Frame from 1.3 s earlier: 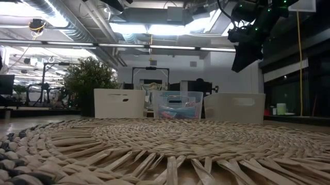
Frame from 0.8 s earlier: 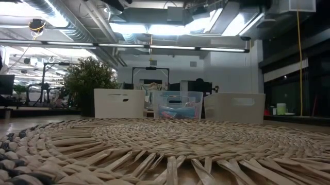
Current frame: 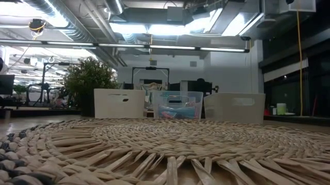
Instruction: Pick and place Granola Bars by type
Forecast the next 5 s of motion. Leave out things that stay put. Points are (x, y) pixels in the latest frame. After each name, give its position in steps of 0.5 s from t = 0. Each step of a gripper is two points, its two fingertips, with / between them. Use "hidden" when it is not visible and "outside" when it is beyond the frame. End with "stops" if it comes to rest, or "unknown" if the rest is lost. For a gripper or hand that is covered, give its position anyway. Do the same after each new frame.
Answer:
robot's left gripper: outside (89, 24)/(87, 12) (90, 32)/(84, 21) (90, 51)/(83, 45) stops
robot's right gripper: outside outside outside/(252, 1) outside/(251, 1) outside (264, 15)/(257, 22) (271, 42)/(262, 48) stops

